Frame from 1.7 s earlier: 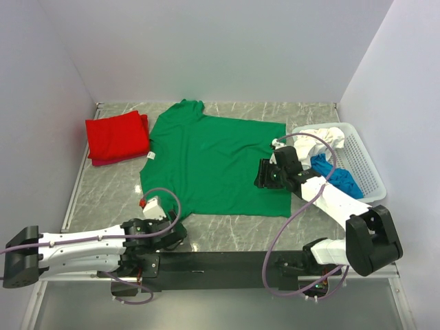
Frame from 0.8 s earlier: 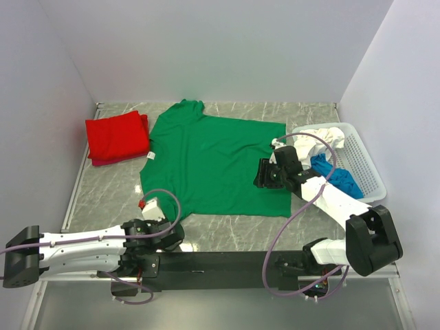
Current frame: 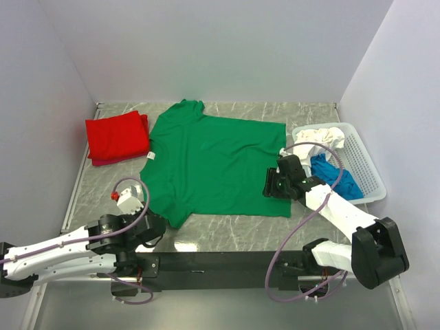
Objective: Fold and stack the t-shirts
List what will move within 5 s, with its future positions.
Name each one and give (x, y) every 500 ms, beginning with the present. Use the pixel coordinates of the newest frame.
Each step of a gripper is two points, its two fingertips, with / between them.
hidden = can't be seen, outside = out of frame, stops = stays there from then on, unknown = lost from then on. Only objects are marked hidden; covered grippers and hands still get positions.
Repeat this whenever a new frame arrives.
green t-shirt: (212, 165) (212, 165) (212, 165) (212, 165) (212, 165) (213, 165) (213, 165) (214, 163) (215, 159) (214, 154) (213, 151)
robot's left gripper: (162, 218)/(162, 218) (159, 217)/(159, 217) (160, 215)/(160, 215) (161, 215)/(161, 215) (161, 214)/(161, 214) (161, 214)/(161, 214) (161, 213)/(161, 213) (170, 196)/(170, 196) (175, 174)/(175, 174) (176, 152)/(176, 152) (177, 141)/(177, 141)
robot's right gripper: (264, 193)/(274, 194) (274, 203)/(286, 207) (281, 209)/(292, 214) (285, 213)/(292, 217) (287, 213)/(290, 214) (288, 216)/(288, 216) (287, 216)/(287, 216) (283, 202)/(283, 202) (284, 184)/(284, 184) (283, 171)/(283, 171) (286, 169)/(286, 169)

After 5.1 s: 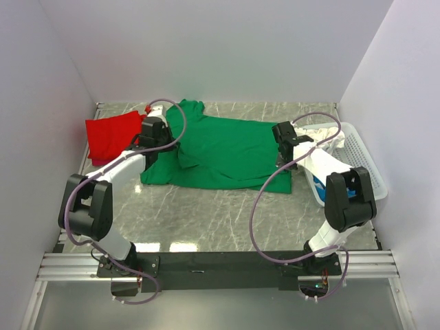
robot's left gripper: (175, 141)/(175, 141) (173, 134)/(173, 134) (172, 131)/(172, 131) (171, 131)/(171, 131) (166, 129)/(174, 127) (152, 132)/(172, 125) (135, 171)/(154, 161) (136, 176)/(152, 167) (139, 177)/(152, 169) (143, 174)/(146, 172) (142, 173)/(143, 172)
robot's right gripper: (287, 169)/(287, 169) (287, 168)/(287, 168) (287, 165)/(287, 165) (289, 165)/(289, 165) (290, 164)/(290, 164) (278, 158)/(291, 162) (276, 181)/(290, 184) (277, 184)/(290, 188) (279, 185)/(290, 189) (285, 188)/(285, 188) (289, 192)/(289, 192)

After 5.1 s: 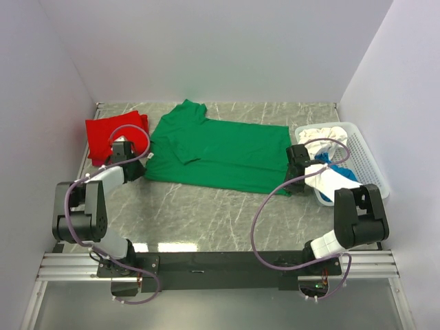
robot's left gripper: (142, 173)/(143, 172) (130, 167)/(149, 156) (166, 159)/(184, 151) (174, 154)/(191, 146) (179, 155)/(196, 148) (186, 151)/(203, 145) (192, 144)/(208, 136) (204, 133)/(218, 125) (187, 136)/(204, 128) (192, 151)/(209, 144) (199, 151)/(216, 144)
robot's right gripper: (289, 192)/(289, 192) (285, 190)/(296, 192) (270, 182)/(282, 183) (263, 183)/(274, 185) (261, 185)/(273, 186) (261, 185)/(272, 186) (260, 186)/(272, 187) stops

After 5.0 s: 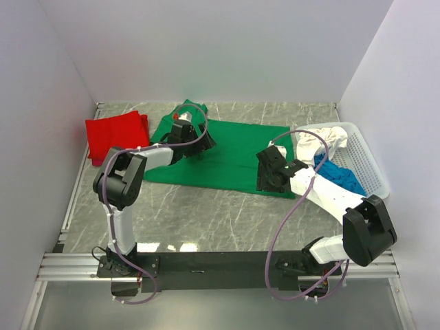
green t-shirt: (215, 153) (215, 153) (215, 153) (215, 153) (215, 153) (215, 163) (213, 172) (211, 180) (210, 186) stops
robot's left gripper: (199, 151)/(216, 144) (207, 148)/(224, 142) (200, 144)/(218, 138) (185, 166)/(203, 160) (181, 172)/(199, 165) (176, 182)/(194, 176) (173, 193)/(191, 185) (167, 201)/(185, 192) (163, 204)/(181, 194) (162, 177)/(182, 167) (180, 123)/(201, 117)
robot's right gripper: (260, 189)/(272, 190) (261, 190)/(272, 191) (259, 189)/(271, 190) (251, 183)/(262, 183) (250, 184)/(260, 184) (248, 198)/(259, 198) (246, 208)/(257, 208) (240, 218)/(251, 217) (238, 224)/(249, 223) (243, 224)/(258, 223) (256, 180)/(272, 181)

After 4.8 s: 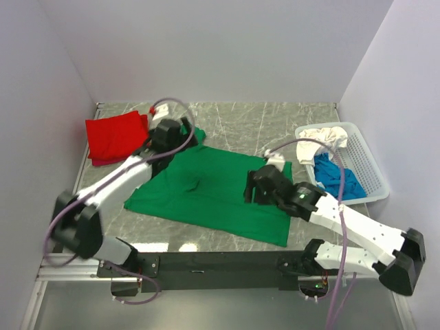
robot's left gripper: (172, 143)/(193, 136) (179, 119)/(198, 114) (178, 118)/(195, 113) (179, 126)/(194, 122) (178, 125)/(193, 123) (183, 124)/(187, 124) (184, 125)/(184, 125) (185, 120)/(185, 120) (184, 123)/(184, 123) (185, 121)/(185, 121) (184, 119)/(185, 119)
robot's right gripper: (245, 194)/(262, 194) (261, 173)/(278, 174) (265, 168)/(280, 171) (265, 171)/(280, 173) (264, 171)/(278, 174) (264, 172)/(279, 174) (272, 175)/(287, 179) (276, 166)/(289, 172) (282, 159)/(294, 165) (283, 160)/(294, 165) (285, 163)/(292, 167)

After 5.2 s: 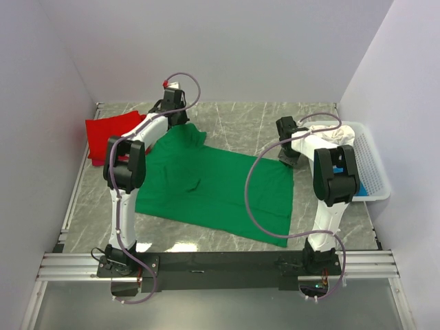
green t-shirt: (210, 188) (211, 188) (211, 190) (211, 194) (211, 198) stops
robot's left gripper: (184, 120)/(184, 120) (182, 118)/(182, 118) (174, 127)/(174, 127) (159, 140)/(159, 140) (146, 155)/(146, 155) (139, 161)/(139, 161) (137, 169)/(137, 169) (122, 175)/(137, 165) (139, 174)/(156, 165) (155, 172)/(172, 163) (167, 169)/(182, 163)
robot's right gripper: (289, 165)/(291, 166) (289, 166)/(289, 166) (283, 167)/(283, 167) (286, 181)/(286, 181) (284, 191)/(284, 191) (284, 197)/(284, 197) (287, 204)/(287, 204) (279, 210)/(292, 211) (268, 199)/(284, 200) (269, 202)/(283, 204) (269, 205)/(281, 207)

